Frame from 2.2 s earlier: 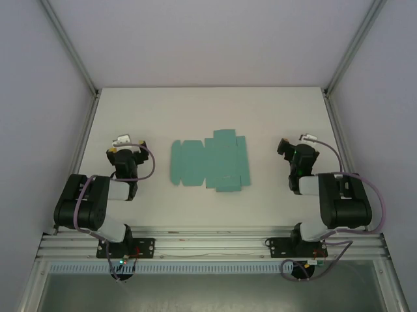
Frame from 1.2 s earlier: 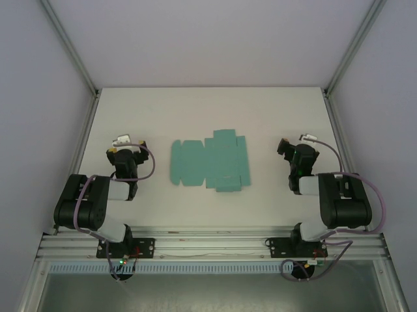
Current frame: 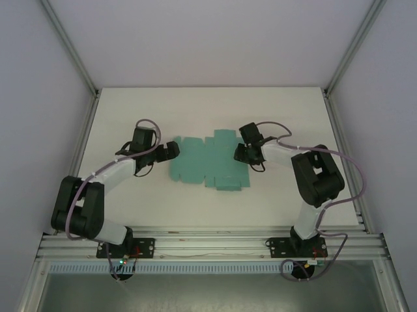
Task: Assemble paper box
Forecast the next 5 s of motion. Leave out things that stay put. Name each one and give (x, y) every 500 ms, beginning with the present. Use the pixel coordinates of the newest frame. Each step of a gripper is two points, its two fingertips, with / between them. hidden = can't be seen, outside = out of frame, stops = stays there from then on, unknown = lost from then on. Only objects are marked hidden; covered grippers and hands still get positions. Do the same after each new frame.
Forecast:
teal paper box: (211, 160) (209, 157) (208, 153) (207, 139) (207, 121) (206, 121) (209, 141) (209, 160) (205, 174) stops
robot's left gripper: (157, 153)/(177, 148) (174, 156)/(188, 151) (181, 151)/(182, 150) (176, 132)/(176, 132) (173, 125)/(173, 125) (172, 127)/(173, 127) (148, 151)/(165, 142) (156, 158)/(174, 151) (168, 147)/(183, 139) (172, 135)/(181, 131) (183, 144)/(185, 142)
robot's right gripper: (234, 156)/(241, 157) (233, 152)/(239, 153) (232, 150)/(238, 152) (242, 132)/(256, 135) (244, 128)/(250, 128) (244, 131)/(244, 131) (244, 146)/(244, 146) (232, 145)/(232, 145) (216, 149)/(216, 149) stops

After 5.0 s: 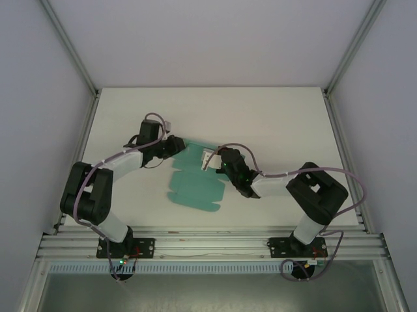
robot's left gripper: (184, 145)/(186, 144) (188, 148)/(196, 145) (186, 149)/(201, 144) (146, 157)/(165, 148) (151, 164)/(168, 157) (166, 161)/(181, 158) (168, 161)/(185, 159) (155, 154)/(173, 151) (173, 157)/(188, 156) (179, 156)/(195, 156) (171, 148)/(191, 148)
robot's right gripper: (214, 148)/(214, 148) (215, 148)/(215, 148) (217, 147)/(217, 147) (219, 148)/(219, 148) (218, 148)/(218, 148) (223, 147)/(223, 147) (224, 147)/(224, 147) (222, 148)/(222, 148) (221, 149)/(221, 149) (222, 150)/(222, 150) (222, 142)/(222, 142)

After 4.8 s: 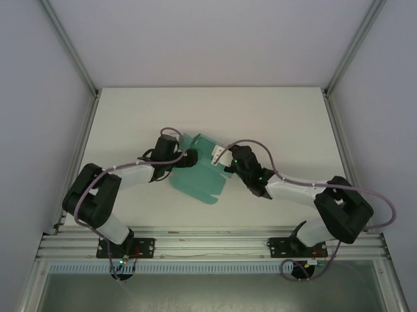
teal paper box: (202, 168) (210, 163) (208, 156) (210, 158) (211, 159) (210, 160) (209, 159) (209, 160) (210, 167) (212, 174) (212, 175)
robot's left gripper: (176, 154)/(196, 154) (150, 142)/(171, 137) (139, 137)/(160, 130) (161, 135)/(177, 133) (176, 145)/(190, 146) (183, 143)/(194, 146) (191, 139)/(200, 142) (195, 138)/(196, 139) (195, 144)/(196, 144) (205, 153)/(206, 154) (203, 152)/(204, 152)
robot's right gripper: (223, 148)/(223, 148) (219, 139)/(219, 139) (213, 135)/(213, 135) (213, 137)/(213, 137) (217, 138)/(217, 138) (218, 140)/(218, 140) (218, 139)/(218, 139) (216, 141)/(216, 137) (214, 152)/(229, 131) (213, 148)/(225, 137) (209, 152)/(216, 144)

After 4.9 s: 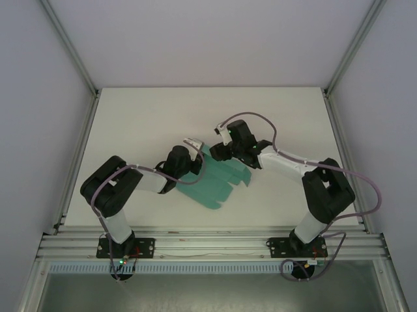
teal paper box: (212, 175) (212, 173) (208, 170) (205, 170) (203, 167) (205, 165) (202, 168) (201, 170) (201, 169) stops
robot's left gripper: (203, 152)/(204, 153) (201, 149)/(204, 150) (200, 147)/(201, 148) (194, 152)/(196, 152) (196, 148)/(197, 148) (197, 146)/(199, 146) (190, 149)/(197, 149) (189, 156)/(199, 157) (190, 151)/(197, 152) (195, 150)/(197, 150) (187, 150)/(188, 151)
robot's right gripper: (209, 152)/(218, 144) (207, 152)/(214, 145) (214, 156)/(229, 146) (226, 160)/(237, 151) (228, 158)/(229, 157) (229, 156)/(230, 156) (228, 158)/(229, 158) (228, 159)/(229, 159) (228, 159)/(229, 159) (230, 158)/(230, 158) (233, 156)/(239, 151)

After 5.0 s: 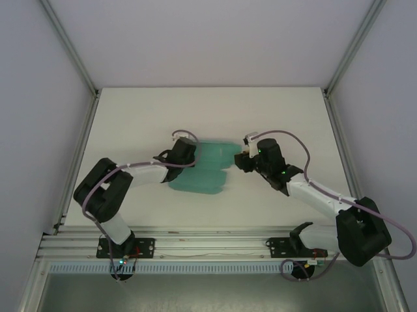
teal paper box: (203, 166) (197, 160) (198, 162) (199, 164) (199, 163) (196, 166) (194, 168) (197, 165) (197, 163) stops
robot's left gripper: (187, 150)/(188, 151) (178, 144)/(179, 144) (180, 146)/(181, 146) (183, 148)/(185, 148) (183, 146)/(184, 146) (178, 149)/(179, 149) (176, 153)/(178, 153) (188, 148)/(189, 148) (194, 145)/(195, 145) (187, 143)/(189, 143) (184, 145)/(185, 145)
robot's right gripper: (233, 156)/(239, 152) (232, 136)/(252, 128) (228, 147)/(244, 140) (225, 145)/(239, 138) (228, 141)/(247, 131) (222, 145)/(235, 134) (219, 149)/(230, 139) (222, 153)/(225, 148) (222, 155)/(222, 151) (229, 140)/(243, 127) (216, 147)/(231, 135)

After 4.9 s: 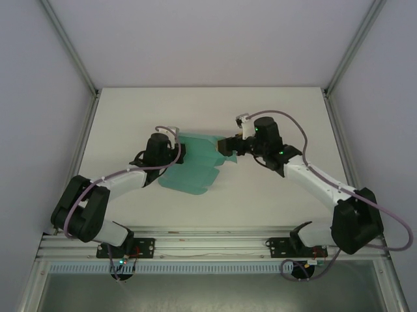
robot's right gripper: (216, 145)/(231, 133) (211, 144)/(231, 134) (221, 142)/(244, 135) (231, 159)/(252, 149) (228, 165)/(249, 156) (219, 154)/(240, 144) (212, 151)/(233, 141) (233, 142)/(254, 132) (240, 153)/(247, 148) (224, 159)/(228, 153) (210, 154)/(215, 148)

